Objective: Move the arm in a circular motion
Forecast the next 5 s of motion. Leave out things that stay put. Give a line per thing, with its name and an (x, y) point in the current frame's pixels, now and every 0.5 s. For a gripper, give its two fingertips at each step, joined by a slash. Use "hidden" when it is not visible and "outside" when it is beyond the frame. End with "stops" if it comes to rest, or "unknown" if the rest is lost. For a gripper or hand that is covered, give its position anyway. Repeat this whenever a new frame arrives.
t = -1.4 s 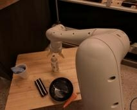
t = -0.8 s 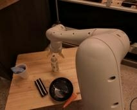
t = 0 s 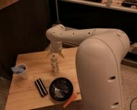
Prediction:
robot's right gripper: (48, 56)/(63, 57) (48, 56)/(63, 57) (48, 51)/(63, 52) (45, 48)/(60, 47) (53, 38)/(68, 38) (65, 38)/(79, 39) (69, 44)/(84, 45) (68, 55)/(84, 56) (62, 64)/(79, 64) (46, 65)/(62, 62) (36, 61)/(51, 56)

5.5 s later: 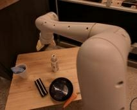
robot's right gripper: (38, 50)/(53, 45) (48, 42)/(61, 38) (60, 42)/(74, 41) (71, 46)/(85, 46) (69, 55)/(84, 55) (61, 65)/(77, 65) (47, 67)/(62, 63) (38, 63)/(52, 58) (41, 53)/(55, 48) (50, 43)/(63, 41) (62, 43)/(75, 43)

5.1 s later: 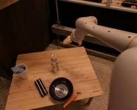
robot's right gripper: (64, 43)/(77, 43) (70, 48)/(84, 50) (60, 61)/(76, 62) (47, 66)/(62, 63) (40, 61)/(55, 56) (45, 48)/(59, 44) (54, 41)/(67, 39) (67, 44)/(81, 44) (73, 51)/(88, 51) (62, 64)/(78, 61) (47, 72)/(63, 67)

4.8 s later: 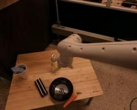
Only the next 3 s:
robot's right gripper: (53, 71)/(69, 67) (40, 69)/(55, 63) (38, 57)/(52, 50) (47, 45)/(60, 41) (61, 44)/(74, 42) (73, 50)/(88, 50) (71, 60)/(86, 59)

